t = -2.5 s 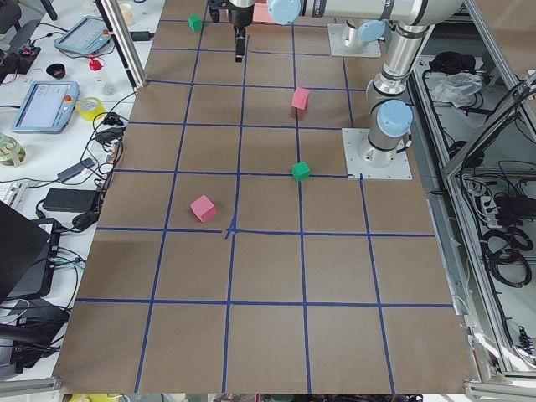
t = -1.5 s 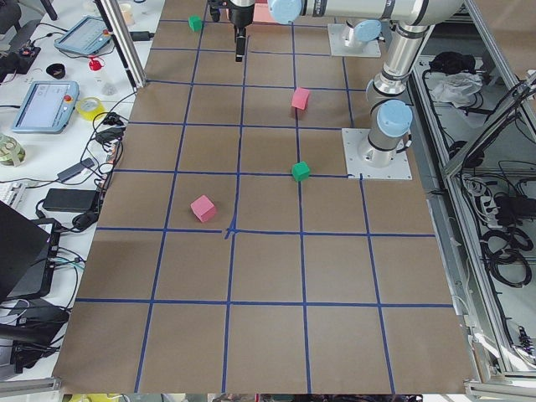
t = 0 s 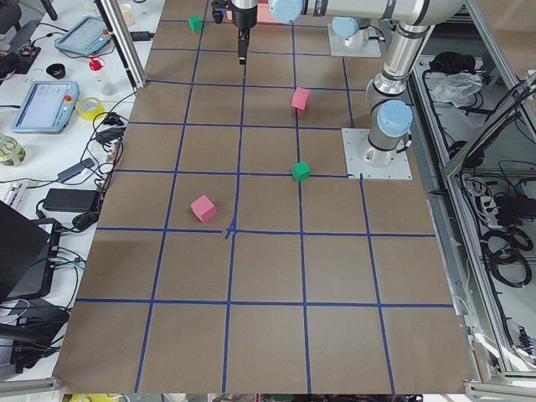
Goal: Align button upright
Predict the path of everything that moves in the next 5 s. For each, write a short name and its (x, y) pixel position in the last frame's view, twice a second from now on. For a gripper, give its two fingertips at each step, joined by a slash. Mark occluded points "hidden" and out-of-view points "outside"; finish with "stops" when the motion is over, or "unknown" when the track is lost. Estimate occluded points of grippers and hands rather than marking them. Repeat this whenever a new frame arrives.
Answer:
robot's right gripper: outside outside outside outside (257, 0)/outside (255, 4)/outside (255, 7)/outside (256, 7)/outside (258, 5)/(258, 1) outside outside

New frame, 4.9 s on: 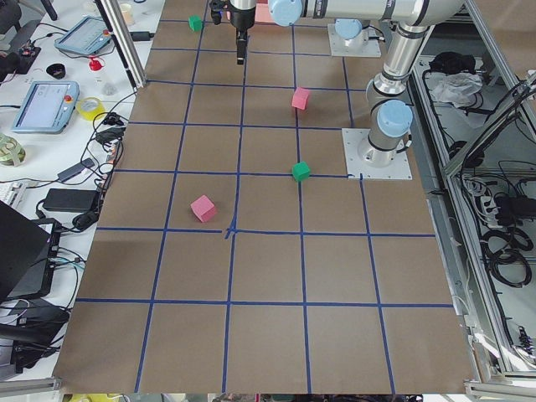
robot's left gripper: (241, 65)/(241, 48) (240, 65)/(240, 48) (239, 66)/(239, 49) (239, 67)/(239, 49) (239, 67)/(239, 50) (238, 68)/(238, 51) (238, 69)/(237, 51) (237, 69)/(237, 51) (237, 70)/(237, 52) (239, 74)/(237, 57) (244, 76)/(243, 62)
robot's right gripper: outside outside (235, 32)/(235, 27) (237, 66)/(235, 61) (238, 85)/(236, 79) (241, 88)/(238, 82) (243, 88)/(240, 83) (243, 89)/(239, 79) (241, 77)/(236, 65) (240, 40)/(238, 28) (245, 6)/outside

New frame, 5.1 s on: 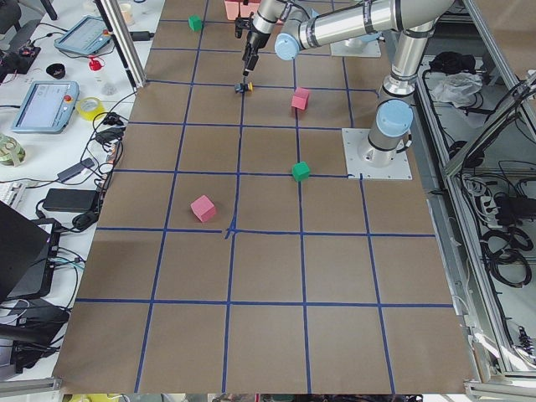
yellow-capped push button: (244, 87) (244, 87) (244, 87) (244, 87) (244, 87) (244, 87) (241, 86) (229, 80) (217, 74) hidden hidden
robot's left gripper: (245, 76)/(244, 62) (252, 80)/(250, 66) (251, 88)/(249, 75) (247, 89)/(245, 76) (246, 91)/(246, 80) (247, 92)/(247, 83) (246, 90)/(246, 85) (234, 87)/(234, 82) (220, 76)/(219, 69) (235, 74)/(230, 67) (236, 73)/(229, 68)
robot's right gripper: (246, 4)/outside (251, 3)/outside (251, 1)/outside (250, 0)/outside stops

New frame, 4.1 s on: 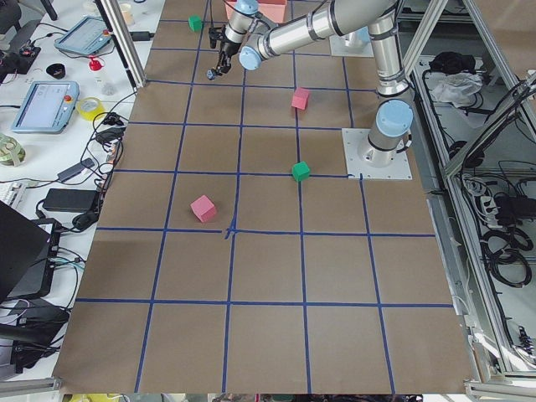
yellow-capped push button: (214, 73) hidden hidden hidden hidden hidden (239, 80) stops
robot's left gripper: (222, 76)/(220, 69) (235, 73)/(230, 67) (237, 74)/(230, 69) (244, 78)/(238, 74) (245, 78)/(238, 74) (242, 75)/(226, 63) (226, 61)/(213, 43) (221, 57)/(218, 37) (233, 67)/(236, 50) (245, 69)/(248, 51) (245, 69)/(249, 51)

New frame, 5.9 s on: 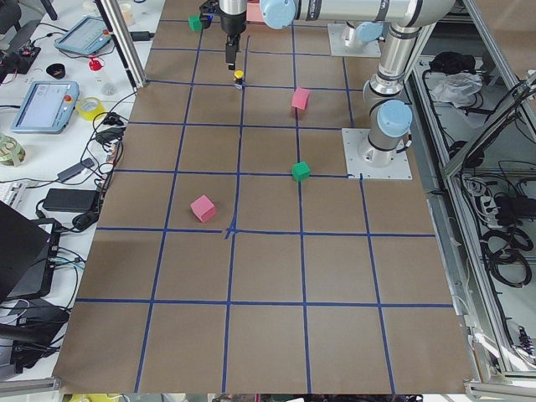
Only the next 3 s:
robot's left gripper: (232, 72)/(235, 54) (226, 74)/(228, 55) (227, 84)/(228, 65) (227, 86)/(228, 69) (230, 68)/(230, 52) (235, 62)/(235, 45) (235, 62)/(236, 45)

